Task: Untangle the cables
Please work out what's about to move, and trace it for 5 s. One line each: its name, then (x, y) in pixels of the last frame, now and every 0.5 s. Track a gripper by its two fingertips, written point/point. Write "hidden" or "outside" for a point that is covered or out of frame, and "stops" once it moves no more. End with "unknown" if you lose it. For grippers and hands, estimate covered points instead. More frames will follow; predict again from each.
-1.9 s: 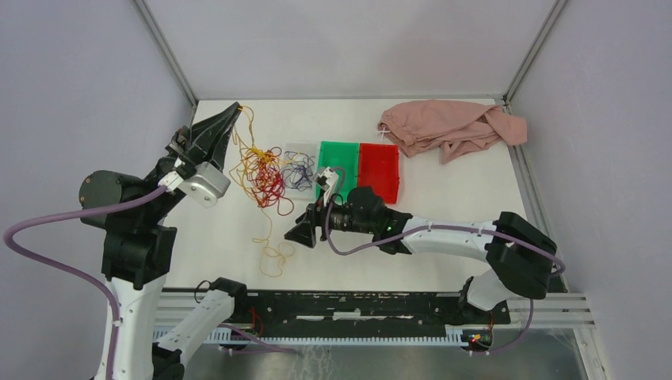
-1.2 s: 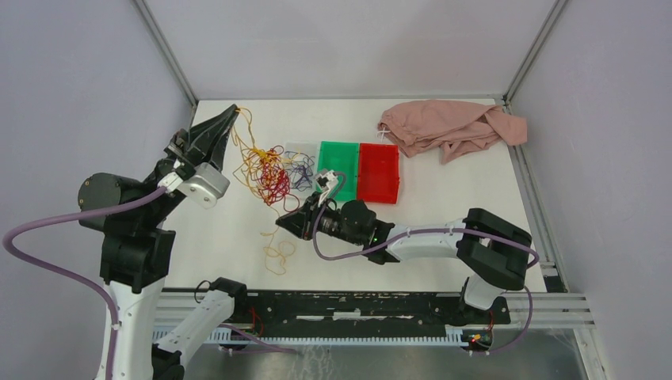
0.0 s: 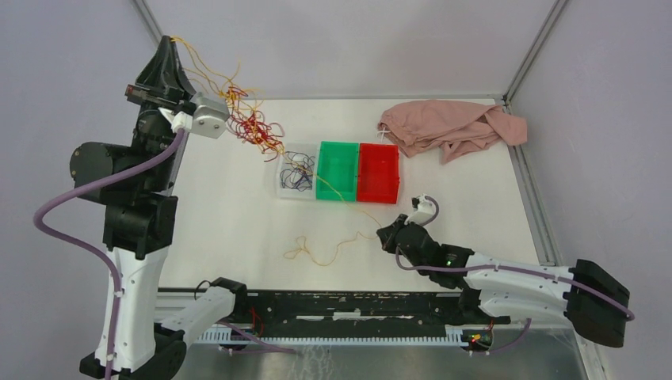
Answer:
yellow cable: (324, 214) (369, 211) (404, 215) (398, 191) (374, 151) (354, 129) (338, 127) (337, 156) (335, 164) stops
yellow cable: (219, 82) (221, 112) (241, 150) (278, 211) (294, 240) stops
red cable: (257, 128) (259, 166) (264, 188) (302, 238) (322, 261) stops
red cable: (247, 120) (251, 157) (257, 181) (290, 228) (306, 248) stops
robot's left gripper: (171, 36)/(171, 36) (164, 50)/(164, 50) (197, 79)/(197, 79) (272, 193)/(272, 193) (274, 210)/(274, 210) stops
robot's right gripper: (379, 230)/(379, 230) (444, 217)/(444, 217) (451, 215)/(451, 215) (420, 169)/(420, 169) (392, 106)/(392, 106) (360, 89)/(360, 89) (349, 91)/(349, 91) (346, 127)/(346, 127) (346, 156)/(346, 156) (337, 160)/(337, 160) (334, 163)/(344, 161)

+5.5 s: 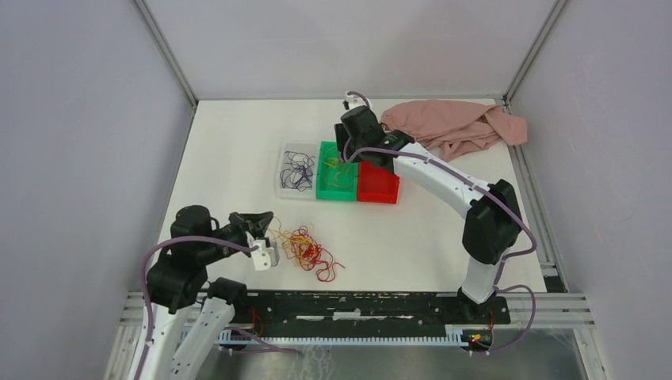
yellow cable: (294, 242) (298, 240) (298, 239) (299, 239) (302, 242) (300, 230) (357, 241) (358, 252) (337, 255) stops
red cable: (320, 259) (320, 254) (318, 252) (318, 251) (326, 244) (355, 212) (387, 213) (349, 220) (307, 233) (305, 232) (302, 232)
red cable: (304, 247) (307, 244) (308, 242) (308, 242) (310, 242) (316, 225) (380, 229) (358, 232) (319, 239) stops
robot's left gripper: (274, 214)/(274, 214) (266, 212)/(266, 212) (254, 215)/(254, 215) (251, 217)/(251, 217) (249, 215)/(249, 215) (245, 224)/(245, 224) (253, 216)/(249, 245) (280, 182)/(286, 213) (300, 186)/(303, 205) (302, 207)/(303, 222) (301, 217)/(301, 217)
robot's right gripper: (342, 153)/(359, 150) (340, 216)/(352, 210) (321, 251)/(335, 242) (325, 264)/(335, 256) (342, 250)/(342, 250) (405, 192)/(405, 192) (394, 187)/(394, 187) (351, 199)/(351, 199) (315, 218)/(315, 218) (308, 216)/(308, 216) (304, 218)/(305, 216)

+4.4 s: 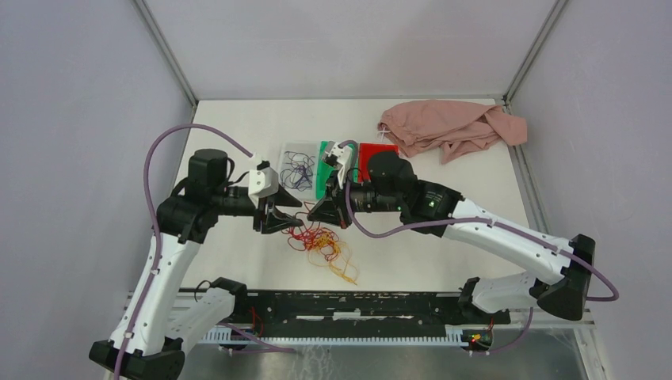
yellow cable: (334, 256) (333, 256) (325, 262) (322, 269) (321, 269) (321, 268) (321, 269) (320, 267) (315, 256) (312, 251) (310, 246)
red cable: (306, 232) (302, 233) (298, 227) (296, 224) (296, 221) (297, 219) (297, 219) (296, 216) (287, 205) (278, 186) (256, 152)
red cable: (318, 240) (316, 240) (307, 251) (302, 257) (301, 253) (301, 249) (301, 251) (301, 249) (296, 243) stops
robot's left gripper: (302, 206)/(303, 223) (302, 217)/(302, 217) (294, 201)/(294, 201) (291, 190)/(291, 190) (292, 185)/(292, 185) (294, 186)/(294, 186) (294, 185)/(294, 185) (296, 182)/(296, 182) (290, 168)/(290, 168) (260, 133)/(260, 133) (220, 64)/(220, 64)
robot's right gripper: (308, 216)/(308, 216) (304, 218)/(305, 218) (323, 215)/(335, 199) (315, 210)/(328, 195) (289, 208)/(299, 195) (290, 205)/(299, 194) (297, 211)/(304, 199) (275, 202)/(287, 192) (270, 203)/(286, 196) (284, 217)/(299, 211) (298, 231)/(312, 227)

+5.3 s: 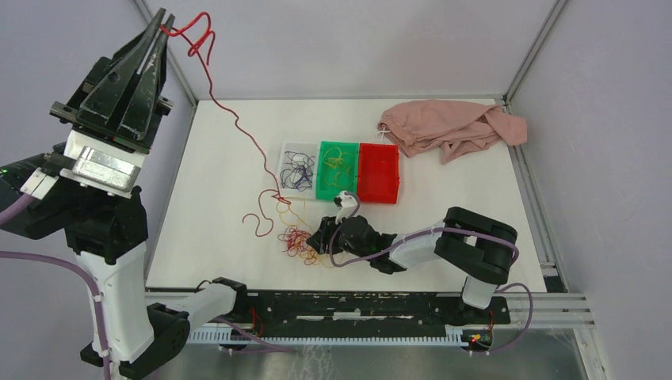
yellow cable: (308, 240) (310, 236) (317, 245) (327, 249) (333, 248) stops
red cable: (238, 129) (179, 116) (199, 128) (233, 146) (250, 158) (251, 158) (264, 158) (290, 146) (333, 131) (376, 121) (381, 124)
red cable: (296, 241) (299, 248) (305, 249) stops
robot's left gripper: (172, 9)/(172, 9) outside outside (190, 44)/(190, 44) (230, 63)/(230, 63) (240, 75)/(240, 75) (247, 68)/(247, 68) (272, 60)/(272, 60) (352, 56)/(352, 56) (383, 56)/(383, 56) (396, 50)/(396, 50)
robot's right gripper: (307, 240)/(318, 237) (317, 241)/(317, 241) (324, 241)/(328, 240) (314, 223)/(332, 213) (307, 204)/(324, 193) (297, 208)/(312, 196) (305, 193)/(312, 188) (323, 179)/(333, 174) (376, 166)/(390, 166) (410, 166)/(421, 168) (415, 172)/(422, 173)

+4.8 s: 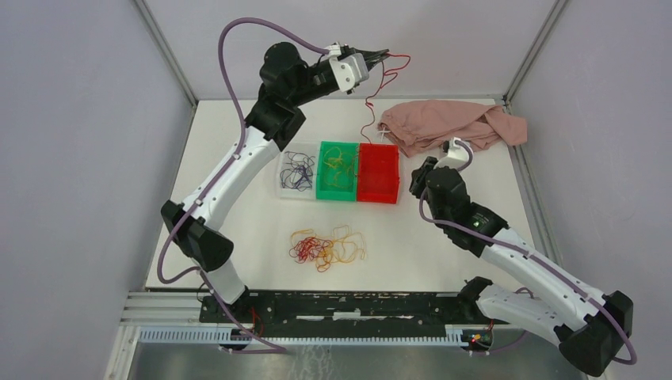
red cable: (380, 124) (384, 124) (383, 137) (381, 153) (379, 167) (379, 173) stops
robot's left gripper: (390, 53)/(390, 53) (400, 46)/(400, 46) (394, 81)/(394, 81) (383, 108)/(383, 108) (375, 147)/(375, 147) (379, 157)/(379, 157) (368, 154)/(375, 166) (371, 136)/(385, 161) (302, 185)/(311, 212) (297, 233)/(301, 250) (302, 238)/(305, 254)
robot's right gripper: (415, 171)/(422, 173) (418, 172)/(425, 174) (422, 175)/(428, 177) (426, 177)/(431, 178) (432, 177)/(437, 179) (435, 177)/(439, 179) (439, 178)/(443, 179) (431, 181)/(435, 183) (395, 190)/(404, 192) (389, 191)/(396, 192) (389, 188)/(395, 189)

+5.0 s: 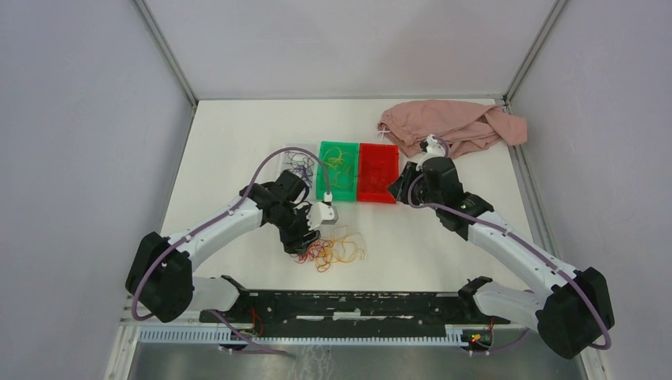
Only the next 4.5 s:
yellow cable: (333, 248) (335, 247) (337, 245) (331, 239) (329, 241) (328, 240) (329, 242) (326, 248) (313, 260) (311, 235)
red cable: (311, 250) (312, 248) (314, 237) (316, 233) (312, 235) (309, 238) (312, 238) (312, 231) (308, 211) (300, 184)
robot's left gripper: (302, 239)/(305, 254) (303, 244)/(303, 244) (306, 215)/(306, 215) (307, 207)/(307, 207) (312, 203)/(312, 203) (313, 201)/(313, 201) (317, 197)/(317, 197) (311, 151)/(311, 151) (297, 105)/(297, 105) (282, 95)/(282, 95)
robot's right gripper: (389, 188)/(394, 188) (390, 187)/(392, 188) (377, 180)/(384, 182) (337, 188)/(347, 187) (313, 203)/(322, 197) (311, 203)/(319, 197) (300, 204)/(309, 199) (296, 207)/(305, 205) (302, 225)/(310, 223) (319, 213)/(334, 208)

